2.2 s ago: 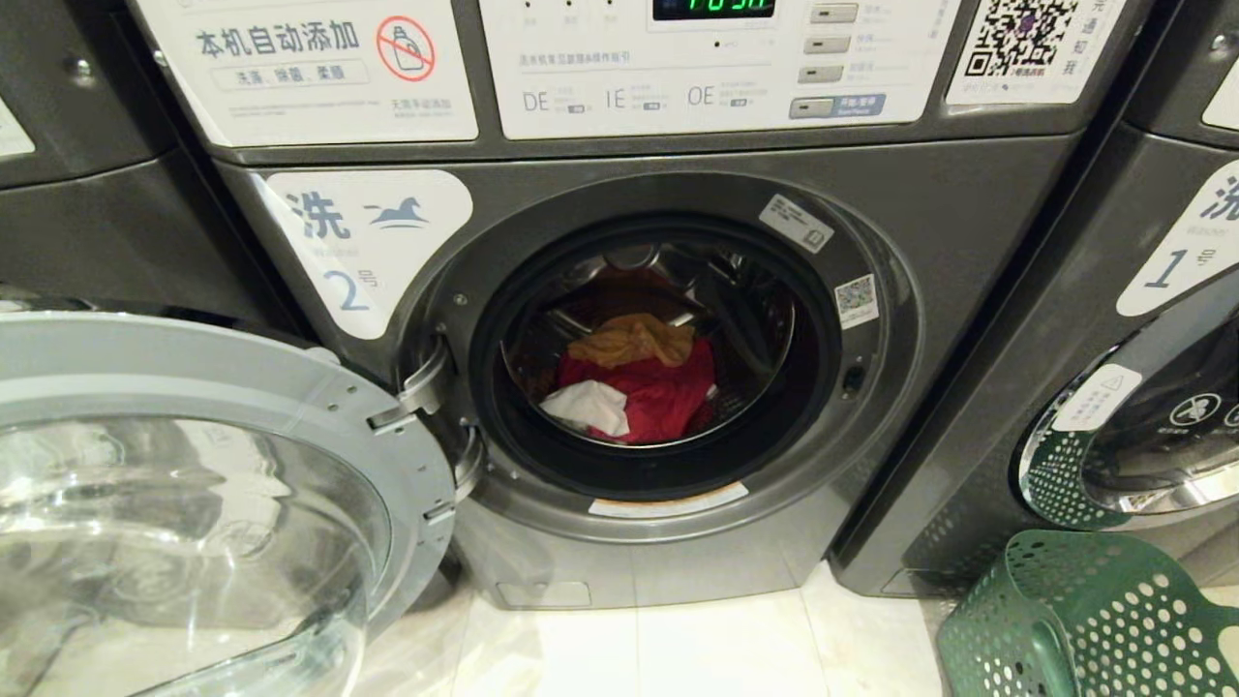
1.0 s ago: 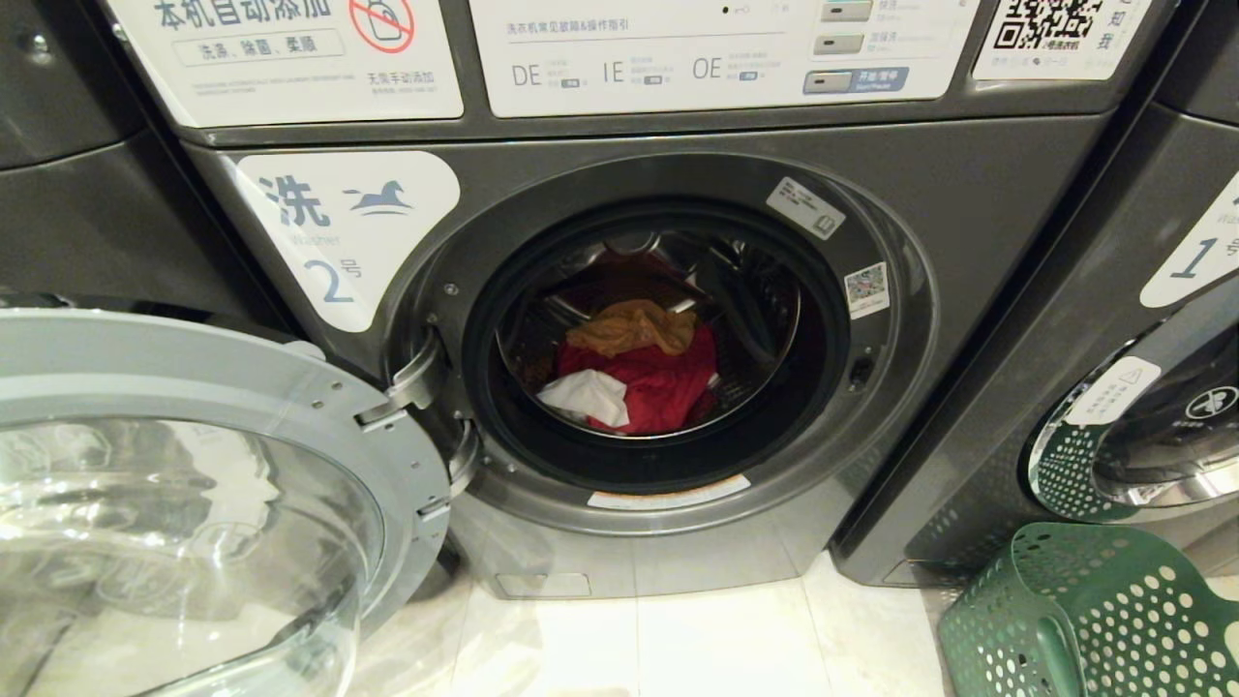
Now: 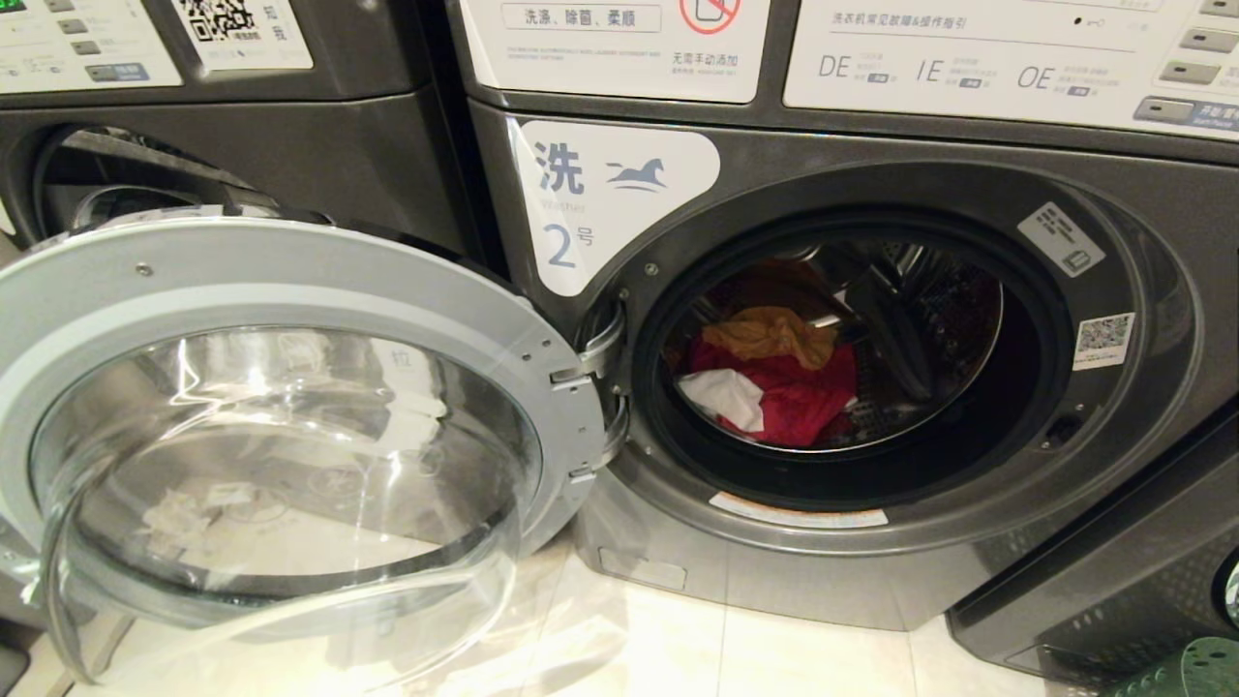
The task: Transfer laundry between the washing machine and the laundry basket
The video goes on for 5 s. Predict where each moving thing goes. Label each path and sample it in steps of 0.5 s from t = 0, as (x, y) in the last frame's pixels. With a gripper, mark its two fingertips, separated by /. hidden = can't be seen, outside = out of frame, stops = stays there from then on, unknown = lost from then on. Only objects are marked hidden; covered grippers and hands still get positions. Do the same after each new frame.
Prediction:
robot's right gripper: outside outside outside (1033, 621)/(1035, 617) (857, 539)/(860, 538) (835, 520)/(837, 519) (827, 499)/(830, 498) (823, 483)/(826, 482) (816, 471)/(819, 471) (818, 471)/(821, 470) (812, 488)/(835, 482)

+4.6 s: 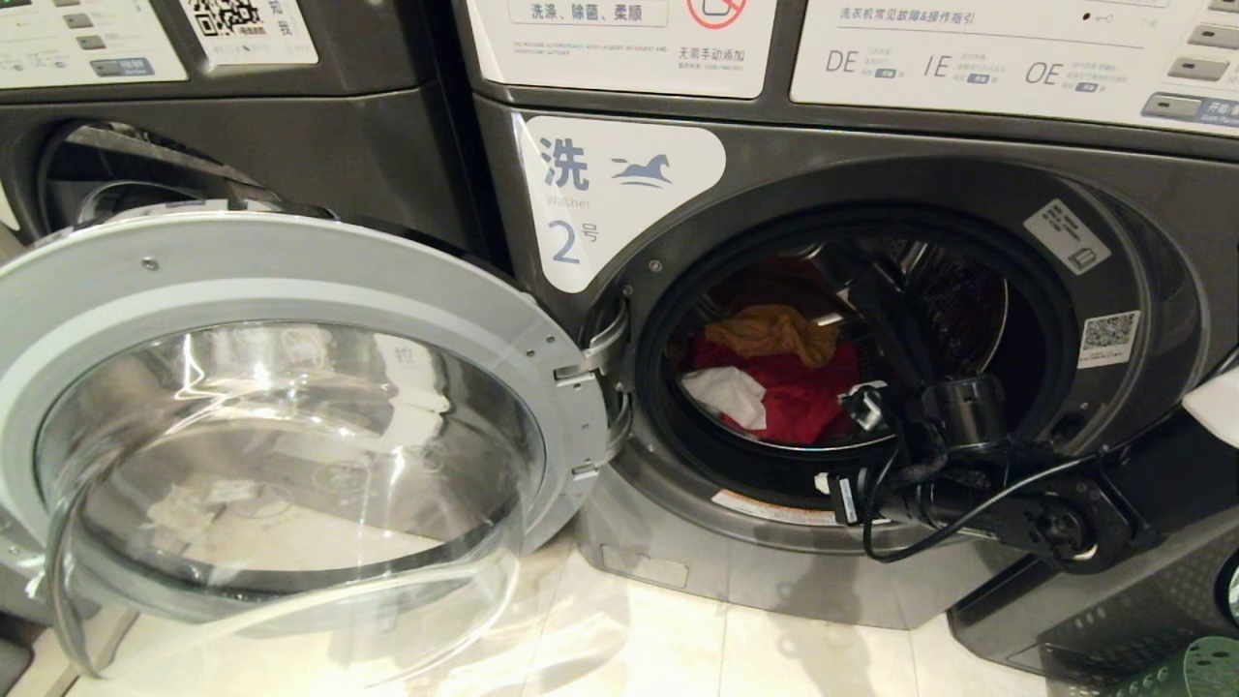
white garment: (726, 397) (726, 397) (726, 397) (726, 397) (726, 395) (726, 394) (726, 393) (726, 391) (738, 397) (767, 414) (814, 439)
robot's right gripper: (818, 472)/(821, 471) (807, 489)/(838, 481) (775, 441)/(831, 435) (741, 401)/(801, 404) (727, 375)/(785, 381) (721, 380)/(775, 388) (725, 388)/(761, 394) (739, 391)/(742, 392) (760, 398)/(763, 398) (815, 411)/(819, 411) (851, 436)/(856, 435)

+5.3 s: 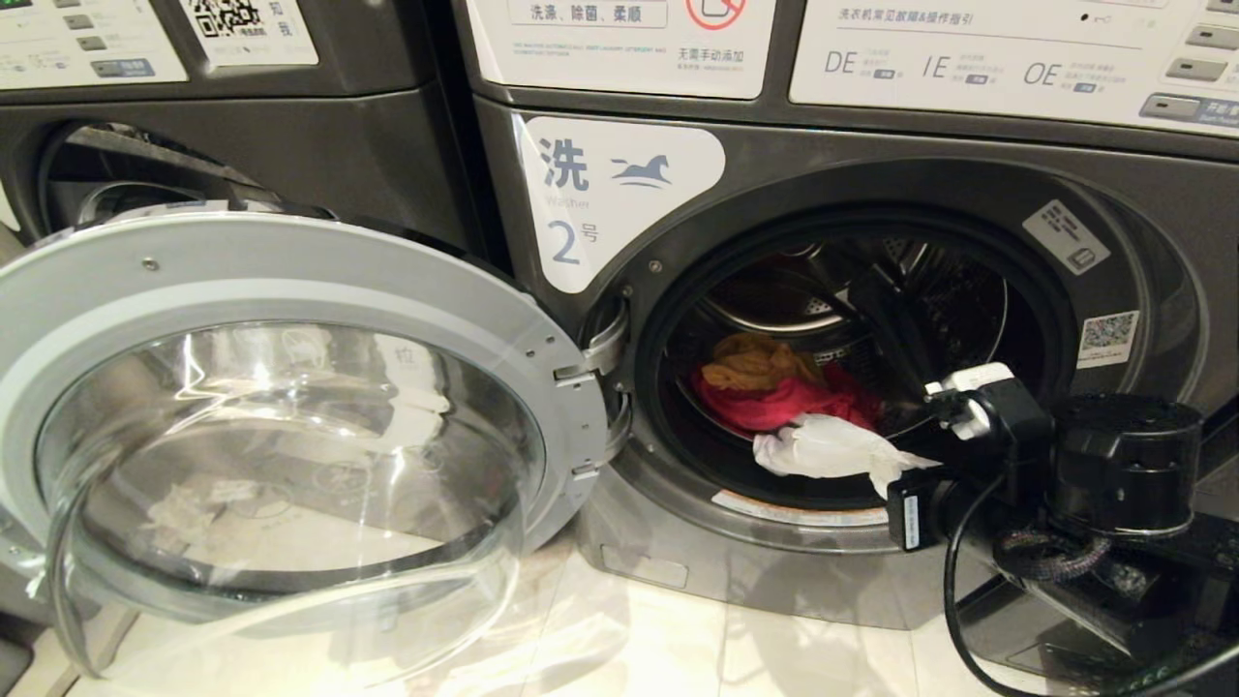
white garment: (836, 449) (858, 450) (887, 455) (910, 444) (924, 394) (974, 378) (1000, 418) (1027, 457) (1028, 462) (978, 436) (926, 420)
pink-red shirt: (784, 403) (786, 405) (788, 407) (792, 413) (801, 420) (808, 433) (813, 457) (819, 480) (821, 491) (829, 508) (829, 514)
mustard-brown garment: (759, 364) (757, 370) (757, 374) (757, 376) (757, 377) (761, 374) (770, 378) (779, 382) stops
robot's right gripper: (879, 448)/(884, 447) (907, 437)/(913, 436) (950, 441)/(956, 440) (978, 424)/(984, 423) (1008, 331)/(1014, 329) (1094, 292)/(1099, 290) outside outside (1229, 319)/(1231, 315) (1083, 308)/(1089, 306) (1009, 273)/(1015, 272)

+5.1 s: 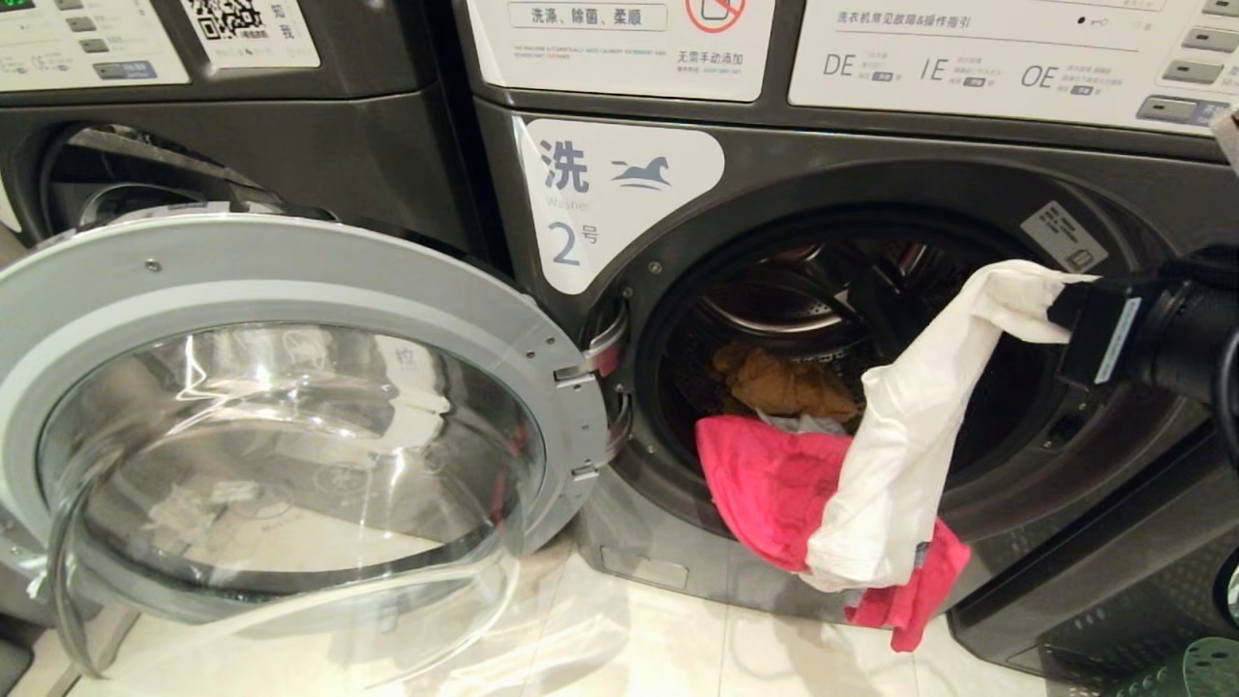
white garment: (920, 418) (889, 447) (870, 483) (853, 506) (839, 516) (826, 529) (820, 538) (822, 542) (827, 542) (825, 549) (823, 555)
robot's right gripper: (1000, 267)/(1006, 266) (960, 291)/(966, 290) (929, 340)/(935, 339) (900, 372)/(905, 371) (878, 381)/(884, 380) (863, 403)/(868, 402) (858, 427)/(862, 426) (876, 420)/(880, 419) (887, 438)/(892, 437) (888, 456)/(893, 455) (878, 463)/(883, 462)

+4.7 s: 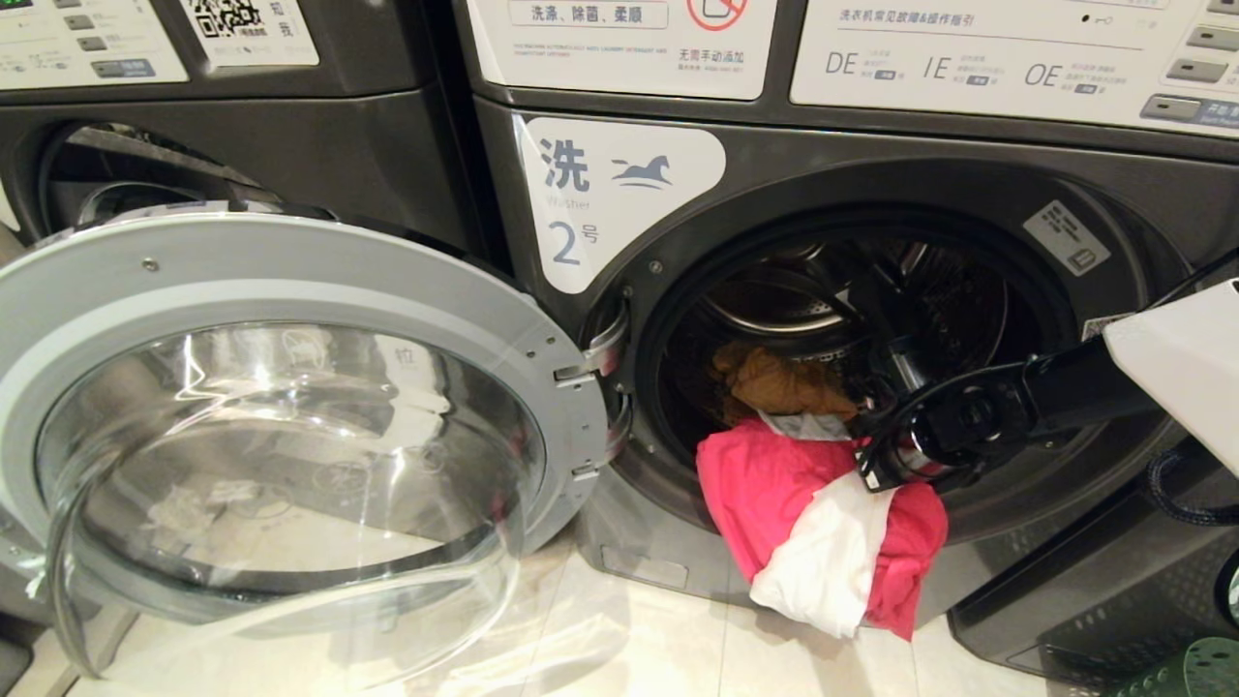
white garment: (825, 552) (823, 555) (821, 550) (819, 550) (819, 551) (819, 553) (819, 555) (819, 557) (826, 563) (842, 567) (887, 553)
pink-red shirt: (821, 525) (821, 525) (821, 525) (821, 525) (821, 525) (821, 525) (823, 525) (824, 526) (825, 526) (831, 525) (863, 525)
robot's right gripper: (886, 460)/(890, 459) (868, 460)/(872, 459) (850, 443)/(854, 442) (843, 443)/(857, 439) (829, 451)/(880, 436) (824, 460)/(889, 445) (839, 461)/(869, 454) (853, 460)/(857, 459) (853, 472)/(858, 471) (898, 488)/(903, 486) (958, 472)/(965, 469)

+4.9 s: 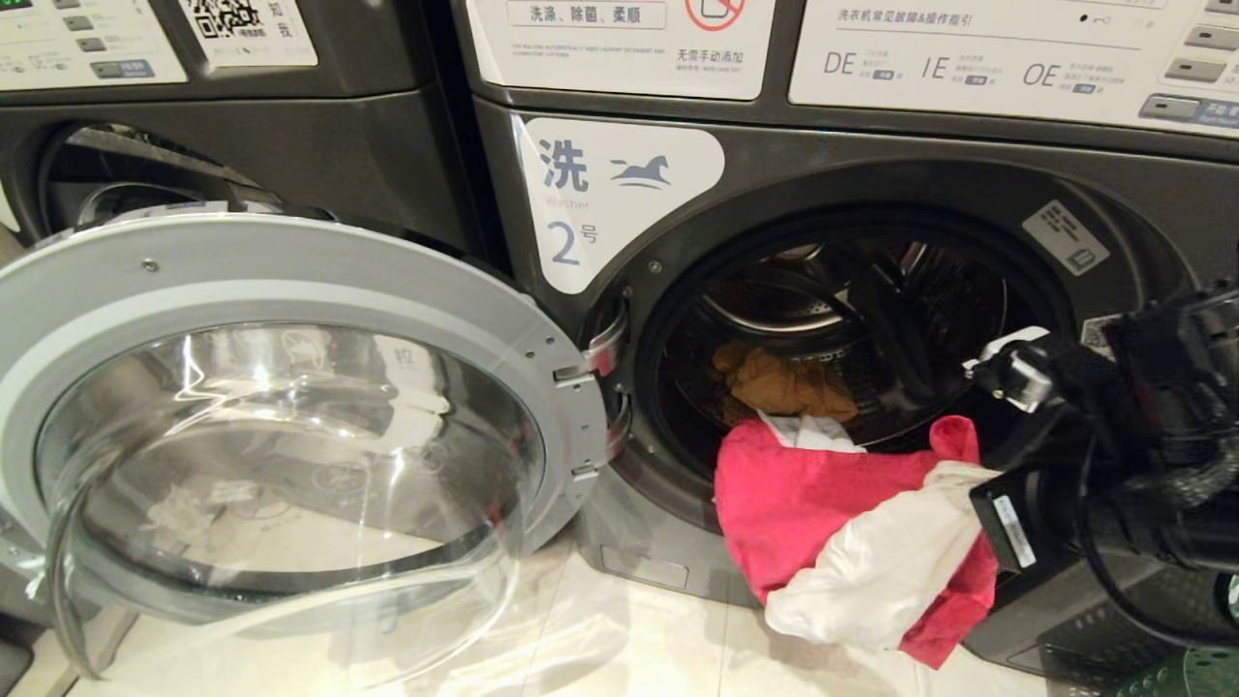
white garment: (883, 560) (917, 518) (954, 525) (964, 473) (964, 474) (966, 472) (968, 470) (966, 471) (962, 471) (954, 467) (944, 464)
pink-red shirt: (858, 529) (894, 502) (917, 500) (937, 461) (937, 462) (939, 461) (941, 459) (939, 460) (935, 459) (930, 456) (922, 454)
robot's right gripper: (952, 477)/(958, 474) (994, 417)/(1000, 413) (1047, 432)/(1053, 426) (1064, 349)/(1070, 342) (1062, 351)/(1068, 343) (1066, 346)/(1072, 339) (1070, 346)/(1076, 339) (1066, 346)/(1072, 339) (1064, 344)/(1071, 337) (1051, 336)/(1057, 329) (1036, 338)/(1042, 331)

